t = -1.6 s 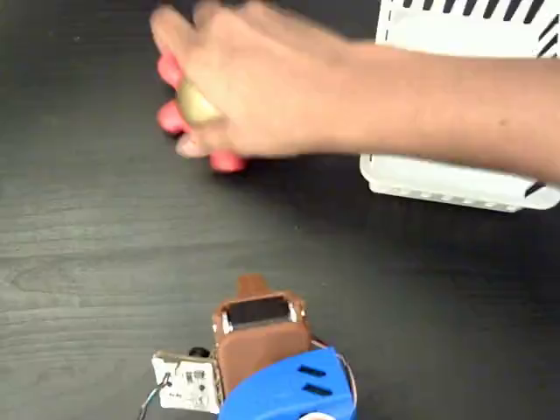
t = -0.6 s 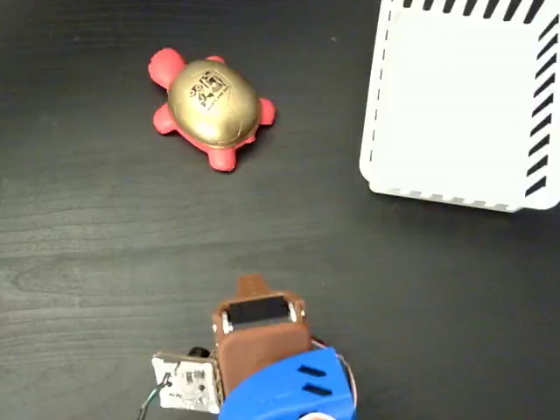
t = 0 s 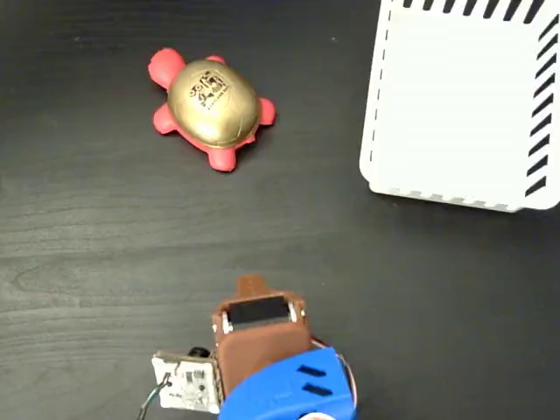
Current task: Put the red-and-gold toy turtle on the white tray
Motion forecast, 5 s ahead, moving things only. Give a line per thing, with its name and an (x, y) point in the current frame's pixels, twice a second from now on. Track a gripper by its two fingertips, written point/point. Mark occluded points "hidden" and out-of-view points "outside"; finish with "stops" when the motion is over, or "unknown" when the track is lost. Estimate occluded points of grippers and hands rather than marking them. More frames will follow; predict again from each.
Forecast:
brown robot gripper: (250, 279)/(252, 276) (250, 279)/(252, 276) (250, 279)/(252, 276) (250, 279)/(252, 276) (248, 279)/(250, 275) (233, 269)/(233, 264) (221, 180)/(223, 166) (178, 84)/(194, 32) (165, 102)/(219, 38) (164, 117)/(231, 45) (167, 124)/(235, 55)

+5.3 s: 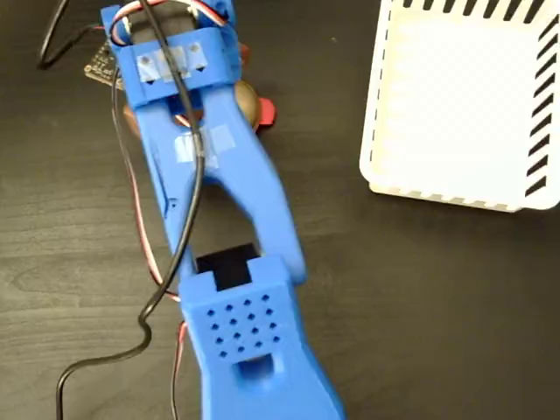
red-and-gold toy turtle: (211, 107) (210, 107) (206, 108) (203, 104) (213, 70) (222, 45) hidden (476, 58) (465, 67) (461, 74) (464, 88)
brown robot gripper: (170, 126)/(243, 55) (173, 126)/(242, 64) (175, 126)/(232, 76) (175, 122)/(223, 78) (189, 92)/(236, 38) (282, 66)/(331, 11) (458, 58)/(508, 17) (457, 72)/(518, 35) (440, 84)/(502, 48) (436, 91)/(497, 55) (435, 95)/(509, 54)

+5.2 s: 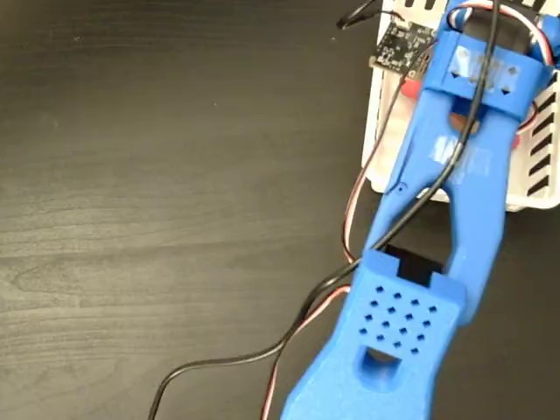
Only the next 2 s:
brown robot gripper: (435, 97)/(514, 52) (438, 67)/(511, 20) (411, 48)/(431, 9) (274, 173)/(276, 164) (255, 274)/(256, 269)

